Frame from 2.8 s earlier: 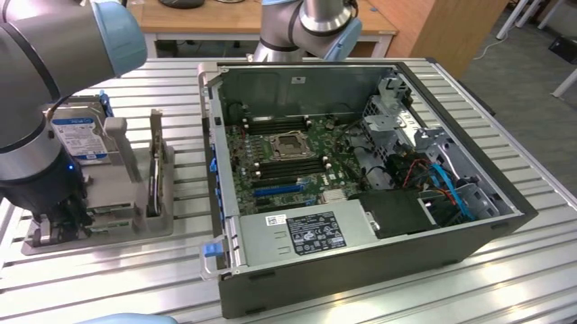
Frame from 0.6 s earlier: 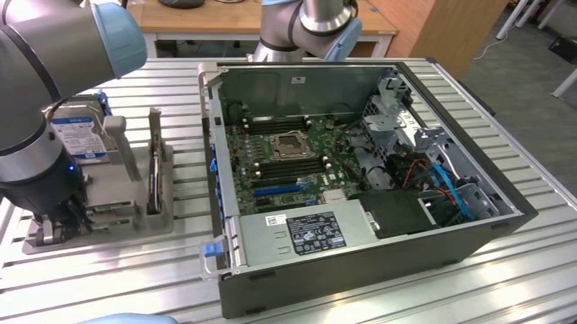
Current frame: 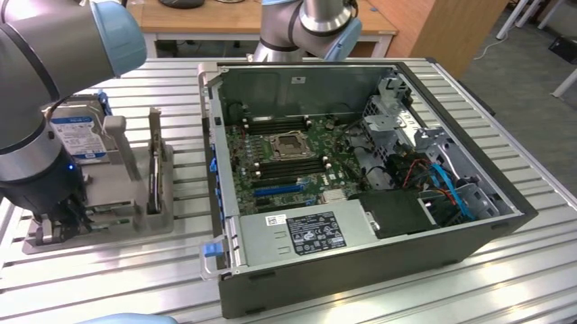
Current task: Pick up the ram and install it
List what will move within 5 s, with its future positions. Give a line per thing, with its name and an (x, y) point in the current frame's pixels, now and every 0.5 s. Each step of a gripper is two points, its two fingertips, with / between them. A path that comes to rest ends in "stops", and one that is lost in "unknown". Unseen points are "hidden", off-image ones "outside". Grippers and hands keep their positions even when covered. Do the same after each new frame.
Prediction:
green RAM stick: (80, 228) (78, 225) (75, 220) (70, 213) (66, 209) (61, 204) (57, 199) (52, 192) (48, 186) (43, 180) (39, 175)
black robot gripper: (79, 230)/(80, 226) (77, 228)/(78, 223) (73, 223)/(74, 219) (68, 217)/(69, 212) (64, 212)/(65, 208) (60, 208)/(61, 203) (56, 202)/(57, 198) (52, 196)/(53, 192) (47, 190)/(49, 185) (43, 183)/(45, 179) (39, 178)/(41, 174)

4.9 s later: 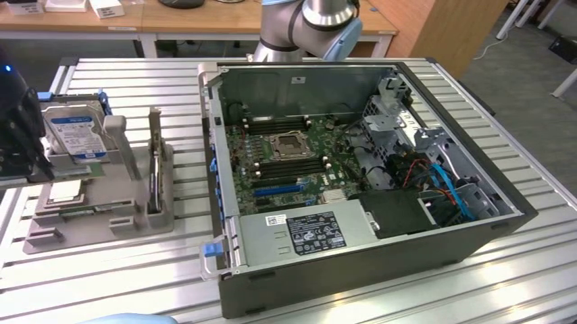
green RAM stick: (40, 176) (37, 172) (34, 167) (32, 163) (28, 157) (25, 151) (23, 147) (22, 145) (24, 144) (33, 143) (43, 142)
black robot gripper: (40, 179)/(41, 175) (37, 176)/(39, 171) (34, 172)/(36, 167) (31, 167)/(32, 162) (26, 160)/(28, 156) (23, 156)/(25, 151) (19, 151)/(21, 146) (18, 148)/(20, 144) (22, 148)/(23, 144) (30, 146)/(32, 142) (40, 145)/(41, 141)

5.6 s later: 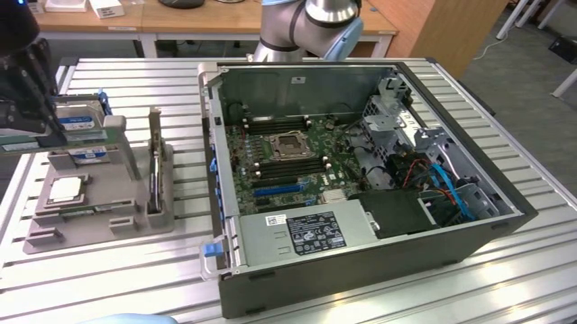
green RAM stick: (54, 141) (57, 141) (60, 141) (63, 140) (74, 140) (86, 139) (97, 138) (106, 137) (113, 136) (120, 136) (126, 135)
black robot gripper: (52, 144)/(54, 140) (57, 144)/(58, 139) (61, 143)/(63, 139) (65, 143)/(67, 139) (76, 142)/(78, 138) (89, 142)/(90, 137) (100, 140)/(101, 136) (110, 139)/(111, 135) (117, 139)/(118, 134) (124, 138)/(124, 134) (130, 137)/(130, 133)

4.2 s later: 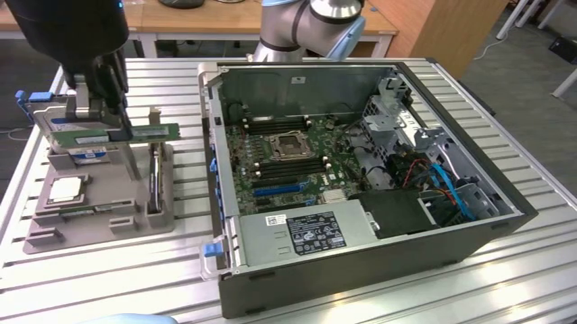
green RAM stick: (116, 136) (122, 136) (128, 135) (132, 135) (134, 134) (139, 134) (146, 133) (152, 133) (159, 131) (167, 131) (173, 130)
black robot gripper: (120, 139)/(121, 134) (126, 138)/(127, 133) (132, 137)/(133, 133) (135, 137)/(136, 132) (138, 137)/(139, 132) (142, 136)/(143, 131) (150, 135)/(150, 131) (156, 135)/(157, 130) (162, 134)/(163, 130) (170, 133)/(171, 129) (177, 133)/(178, 128)

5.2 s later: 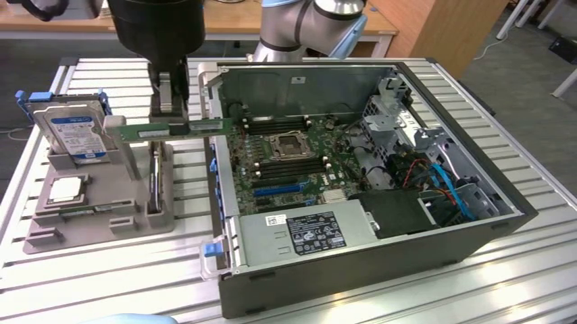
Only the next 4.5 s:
green RAM stick: (176, 130) (185, 128) (195, 127) (205, 125) (216, 124) (227, 122) (237, 121) (248, 120) (258, 119) (269, 118)
black robot gripper: (179, 132)/(180, 128) (188, 131)/(189, 126) (198, 129)/(198, 125) (209, 128)/(209, 123) (220, 126)/(220, 122) (231, 125)/(231, 120) (242, 124)/(242, 119) (253, 122)/(253, 118) (264, 121)/(264, 116) (275, 120)/(275, 115)

